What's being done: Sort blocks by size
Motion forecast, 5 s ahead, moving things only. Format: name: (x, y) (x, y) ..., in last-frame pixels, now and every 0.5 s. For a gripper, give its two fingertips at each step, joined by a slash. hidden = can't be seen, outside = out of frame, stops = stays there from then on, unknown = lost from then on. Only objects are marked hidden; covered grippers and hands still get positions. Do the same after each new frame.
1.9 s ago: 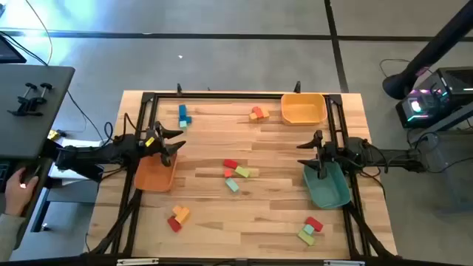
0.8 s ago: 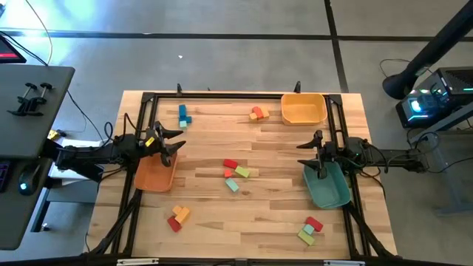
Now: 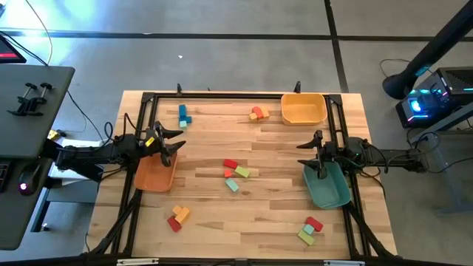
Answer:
robot's right gripper: (298, 160)/(297, 148) (298, 160)/(297, 148) (298, 160)/(297, 148) (298, 160)/(297, 148) (298, 159)/(297, 147) (325, 161)/(318, 146) (304, 163)/(300, 150) (280, 154)/(280, 154) (270, 175)/(270, 174) (279, 208)/(279, 198) (270, 200)/(269, 189)

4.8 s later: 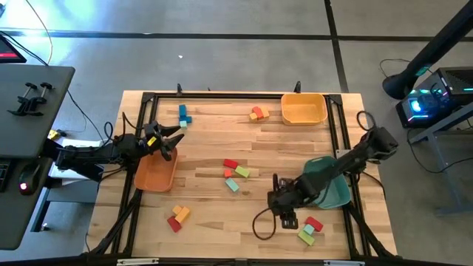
green rectangular block: (242, 171) (242, 171) (243, 171) (246, 170) (265, 170) (309, 175) hidden hidden hidden hidden hidden
robot's right gripper: (281, 215)/(280, 203) (253, 182)/(254, 171) (241, 176)/(243, 166) (244, 173)/(245, 167) (265, 174)/(268, 168) (311, 179)/(316, 177) (318, 175)/(324, 175) (320, 171)/(326, 171) (315, 173)/(329, 172) (306, 168)/(319, 165) (287, 178)/(297, 172)

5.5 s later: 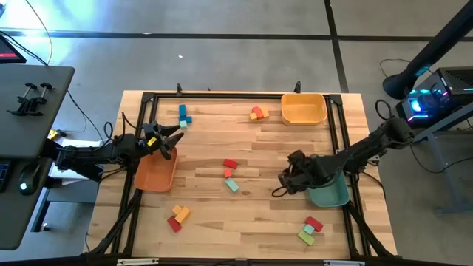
teal plastic bin: (326, 181) (327, 181) (327, 180) (325, 176) (324, 172) (323, 169) stops
robot's left gripper: (180, 127)/(183, 133) (180, 127)/(184, 133) (180, 127)/(184, 133) (180, 127)/(184, 133) (180, 127)/(184, 133) (180, 127)/(184, 133) (180, 127)/(183, 133) (177, 123)/(182, 129) (177, 122)/(181, 130) (165, 110)/(173, 118) (153, 101)/(163, 107)
robot's right gripper: (285, 170)/(295, 164) (296, 186)/(308, 179) (303, 185)/(313, 182) (302, 175)/(306, 174) (301, 164)/(303, 164) (301, 158)/(302, 158) (298, 157)/(305, 155) (294, 149)/(301, 147) (265, 143)/(270, 136) (244, 130)/(247, 122) (234, 107)/(237, 98)

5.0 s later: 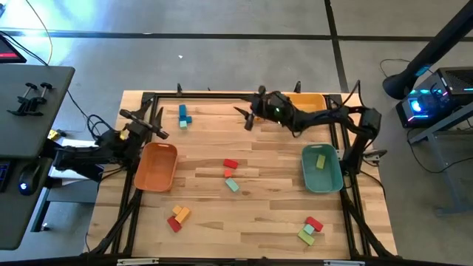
orange rectangular block: (183, 215) (183, 215) (183, 215) (183, 215) hidden hidden hidden (195, 190) (197, 192) (196, 190) hidden
robot's left gripper: (153, 101)/(163, 107) (166, 107)/(174, 113) (200, 144)/(201, 152) (190, 191)/(190, 194) (181, 203)/(181, 205) (187, 211)/(185, 217) (187, 207)/(186, 210) (193, 177)/(193, 180) (189, 176)/(195, 186) (189, 183)/(197, 194) (189, 181)/(195, 192)
robot's right gripper: (234, 107)/(237, 98) (227, 124)/(230, 114) (226, 143)/(227, 132) (231, 157)/(232, 145) (230, 155)/(231, 143) (232, 156)/(233, 145) stops

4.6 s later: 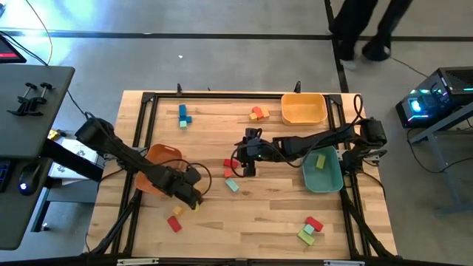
orange rectangular block: (195, 189) hidden hidden hidden hidden (162, 165) stops
robot's left gripper: (191, 184)/(198, 195) (188, 180)/(193, 191) (194, 174)/(195, 178) (159, 165)/(161, 169) (161, 161)/(165, 166) (173, 144)/(182, 153) (212, 131)/(217, 144) (220, 113)/(227, 125) (216, 105)/(223, 116) (220, 113)/(226, 125) (222, 116)/(227, 127)
robot's right gripper: (235, 157)/(235, 146) (235, 157)/(236, 146) (240, 154)/(241, 143) (241, 154)/(242, 143) (240, 153)/(241, 142) (245, 151)/(246, 140) (255, 133)/(260, 124) (246, 126)/(250, 117) (249, 127)/(254, 119) (248, 141)/(250, 131) (245, 154)/(245, 145)

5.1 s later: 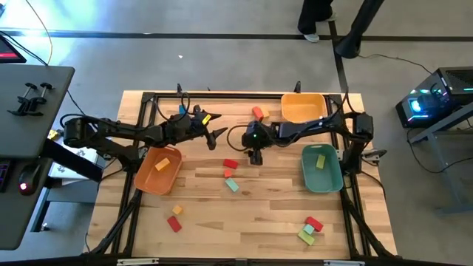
robot's left gripper: (222, 116)/(227, 128) (222, 119)/(227, 131) (222, 119)/(228, 131) (223, 120)/(228, 132) (222, 120)/(228, 132) (222, 120)/(228, 132) (222, 118)/(227, 130) (223, 119)/(228, 131) (224, 116)/(229, 128) (226, 121)/(231, 134) (228, 136)/(231, 149)
robot's right gripper: (245, 152)/(245, 143) (246, 153)/(246, 147) (261, 138)/(262, 133) (293, 109)/(298, 106) (294, 110)/(297, 109) (294, 110)/(298, 108) (291, 103)/(298, 98) (266, 121)/(271, 113) (253, 142)/(255, 134) (247, 161)/(248, 149) (232, 165)/(236, 154)

